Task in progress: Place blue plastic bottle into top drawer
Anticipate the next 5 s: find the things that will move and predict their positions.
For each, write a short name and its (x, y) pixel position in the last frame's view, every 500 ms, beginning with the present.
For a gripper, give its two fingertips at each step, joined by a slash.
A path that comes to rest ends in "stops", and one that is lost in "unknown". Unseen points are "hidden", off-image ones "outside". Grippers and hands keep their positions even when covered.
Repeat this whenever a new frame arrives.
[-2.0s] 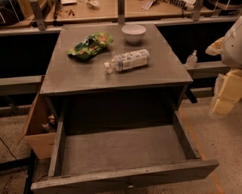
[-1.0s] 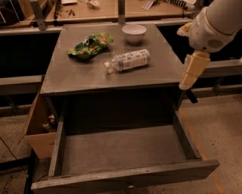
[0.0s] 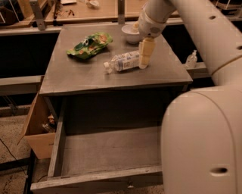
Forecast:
clear plastic bottle with blue-white label: (128, 61) (128, 61) (126, 60) (125, 59) (125, 59) (148, 49) (165, 44) (163, 48) (152, 49) (142, 64) (138, 114)
robot gripper with yellow fingers: (143, 67)/(134, 27) (130, 69)/(121, 37) (123, 73)/(116, 51) (121, 70)/(117, 54) (121, 69)/(117, 55) (138, 57)/(138, 43) (151, 52)/(152, 36) (149, 56)/(150, 40) (136, 59)/(139, 39) (124, 77)/(128, 53) (123, 127)/(124, 103)

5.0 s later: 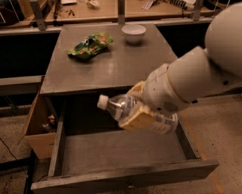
clear plastic bottle with blue-white label: (138, 114) (141, 133) (142, 142) (142, 145) (139, 144) (128, 133) (123, 133) (122, 133) (124, 136) (127, 140) (129, 142)
robot gripper with yellow fingers: (123, 127)/(124, 103) (127, 145)/(127, 123) (130, 154)/(129, 132) (130, 157)/(128, 135) (127, 156)/(125, 135) (119, 147)/(115, 128) (117, 145)/(113, 127) (115, 145)/(112, 127) (115, 148)/(111, 122) (116, 151)/(112, 114) (118, 144)/(115, 108)

